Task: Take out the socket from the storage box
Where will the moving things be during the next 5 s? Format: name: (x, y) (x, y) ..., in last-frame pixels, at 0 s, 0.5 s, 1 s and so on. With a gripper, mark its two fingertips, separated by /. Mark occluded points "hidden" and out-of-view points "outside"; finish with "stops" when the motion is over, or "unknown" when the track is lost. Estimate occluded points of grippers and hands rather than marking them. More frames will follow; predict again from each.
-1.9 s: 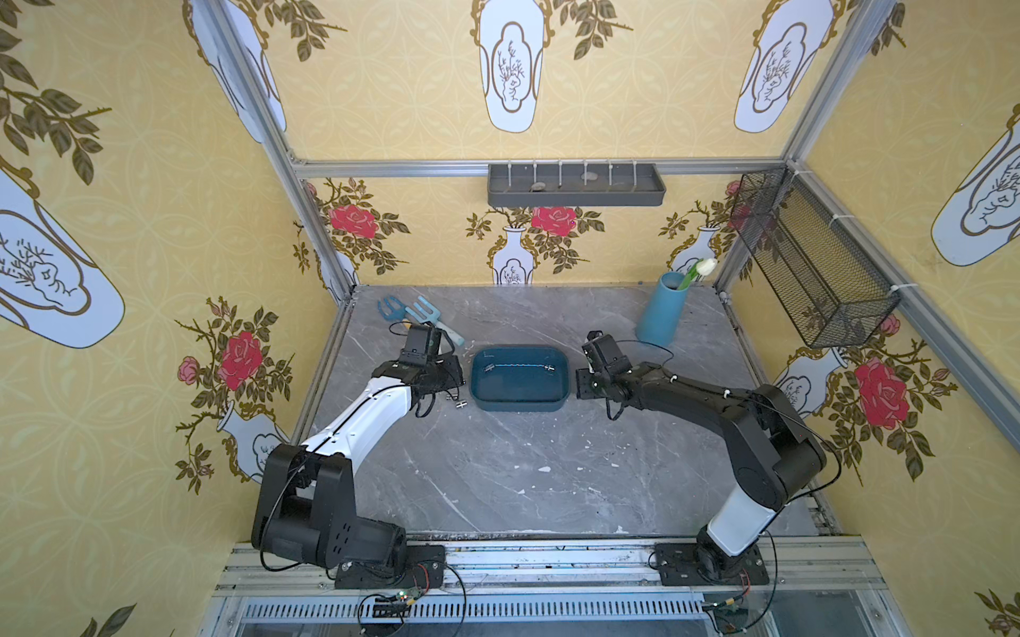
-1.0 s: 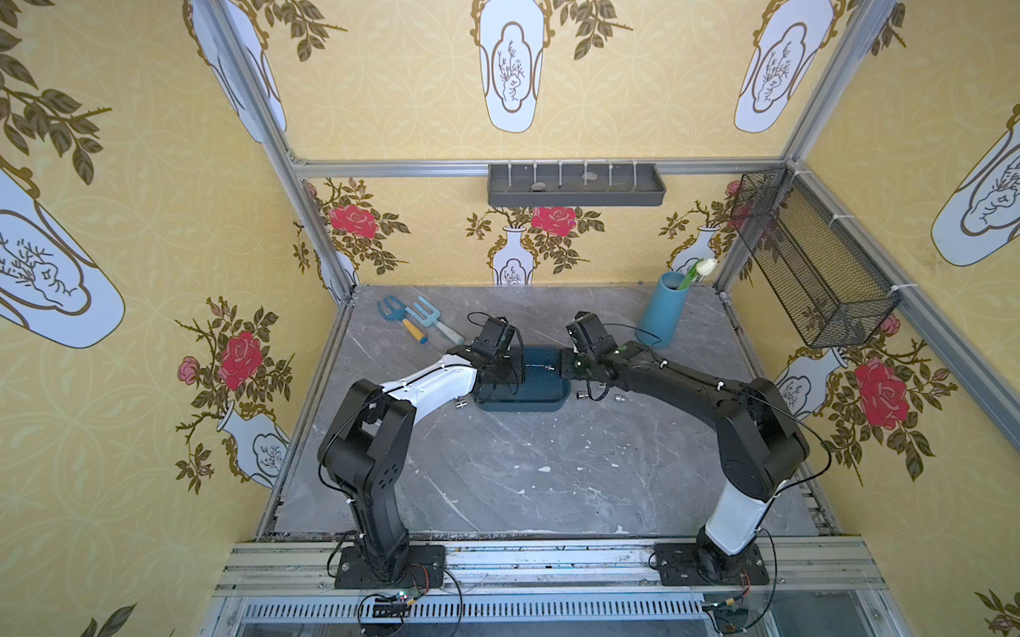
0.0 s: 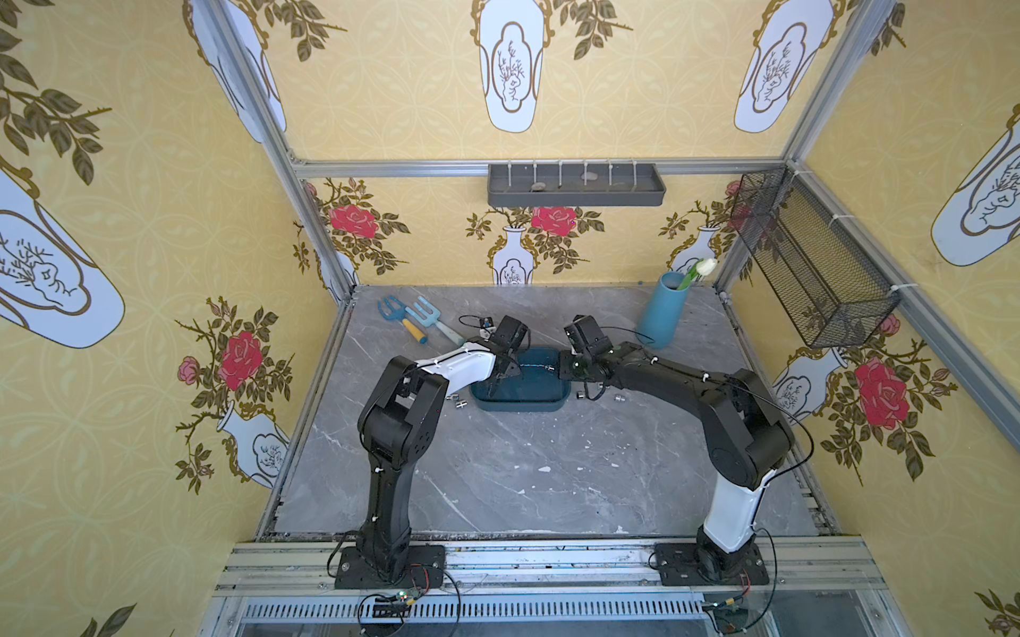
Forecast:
small metal socket: (548, 368) (548, 368) (546, 370) (544, 375) (540, 382) hidden (512, 398) hidden (504, 397) (499, 393) (496, 387)
robot's left gripper: (483, 370)/(506, 365) (481, 370)/(504, 365) (481, 371)/(504, 365) (485, 370)/(499, 367) (488, 369)/(497, 367) (489, 375)/(499, 373) (504, 372)/(514, 371) (454, 377)/(464, 373) (443, 374)/(452, 370) (442, 379)/(456, 373) (441, 364)/(458, 356)

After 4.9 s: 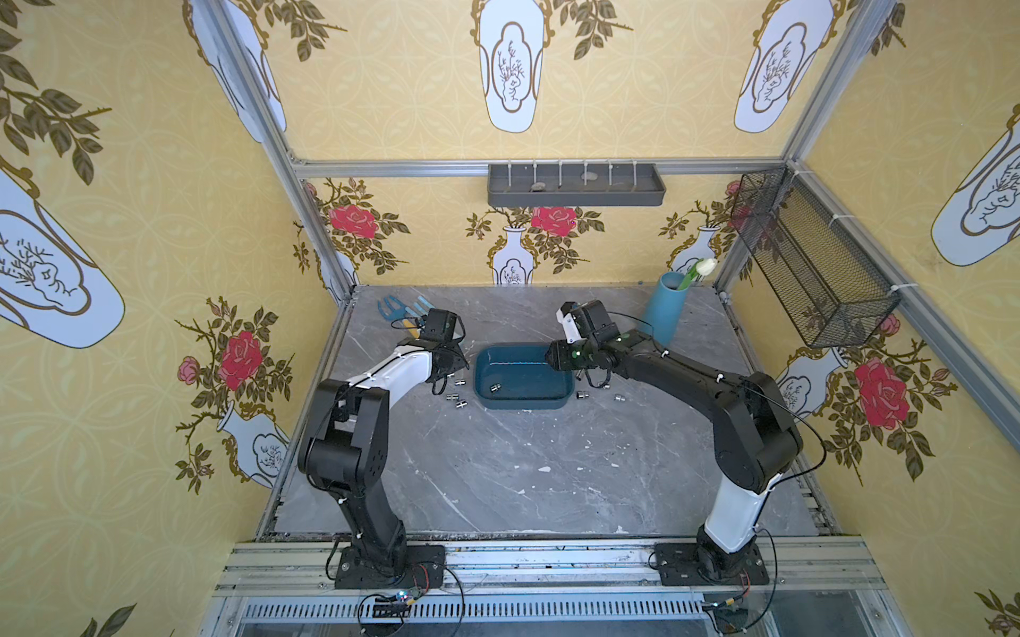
robot's left gripper: (440, 368)/(456, 360) (472, 367)/(492, 361) (476, 376)/(498, 373) (470, 370)/(489, 368) (489, 366)/(511, 364) (482, 372)/(510, 371) (485, 373)/(513, 372) (482, 371)/(508, 369) (486, 370)/(507, 369) (495, 369)/(503, 368) (499, 358)/(505, 357)
robot's right gripper: (546, 358)/(560, 356) (543, 363)/(557, 361) (540, 365)/(554, 362) (537, 368)/(550, 365) (546, 367)/(559, 365) (554, 369)/(568, 367) (557, 369)/(571, 367) stops

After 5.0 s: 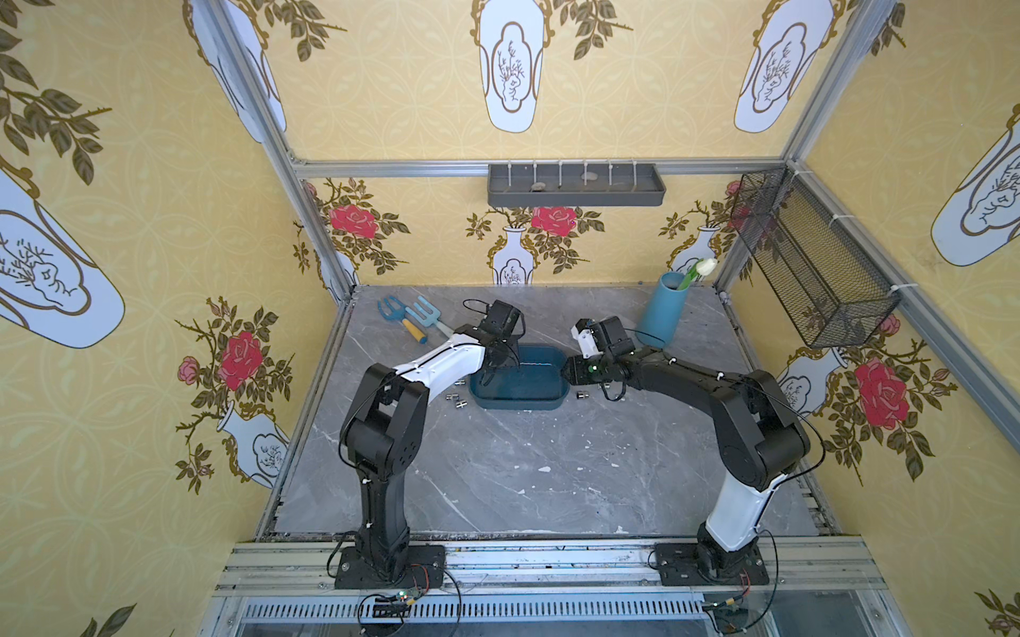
robot's left gripper: (499, 358)/(505, 357) (455, 359)/(462, 357) (454, 365)/(460, 363) (453, 368)/(465, 364) (451, 360)/(466, 355) (449, 342)/(467, 336) (463, 364)/(485, 359) (477, 377)/(480, 377) (477, 377)/(479, 376) (477, 386)/(480, 385) (470, 391)/(480, 389)

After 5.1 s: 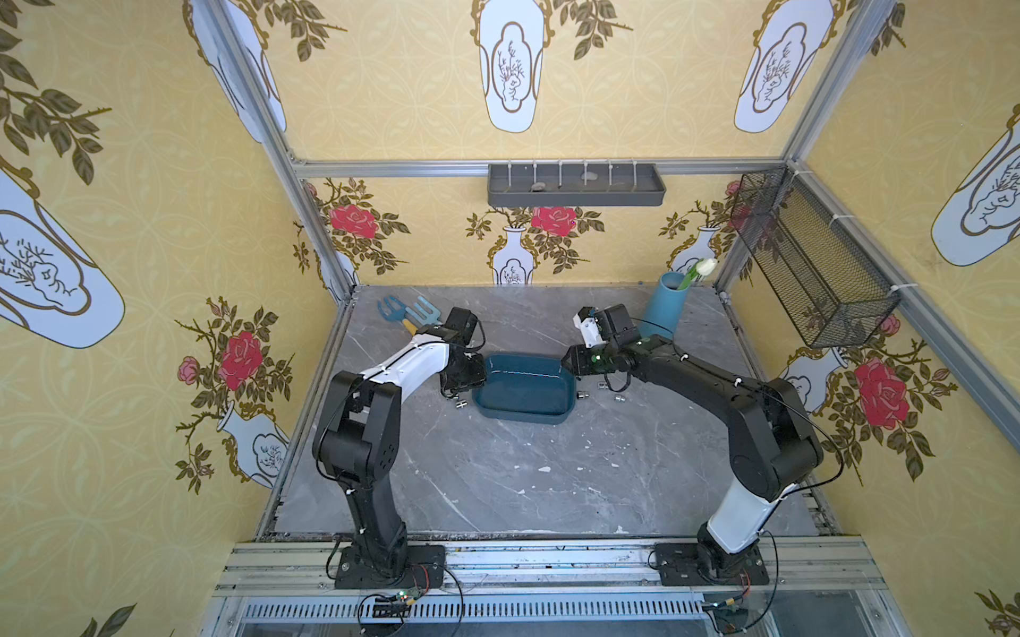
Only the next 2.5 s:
robot's left gripper: (469, 388)/(481, 385) (442, 351)/(474, 346) (381, 355)/(423, 349) (359, 362)/(402, 355) (368, 368)/(412, 365) (382, 389)/(424, 391)
robot's right gripper: (562, 363)/(576, 362) (575, 351)/(595, 351) (640, 353)/(673, 358) (685, 367)/(724, 378) (685, 377)/(724, 387) (684, 384)/(723, 394)

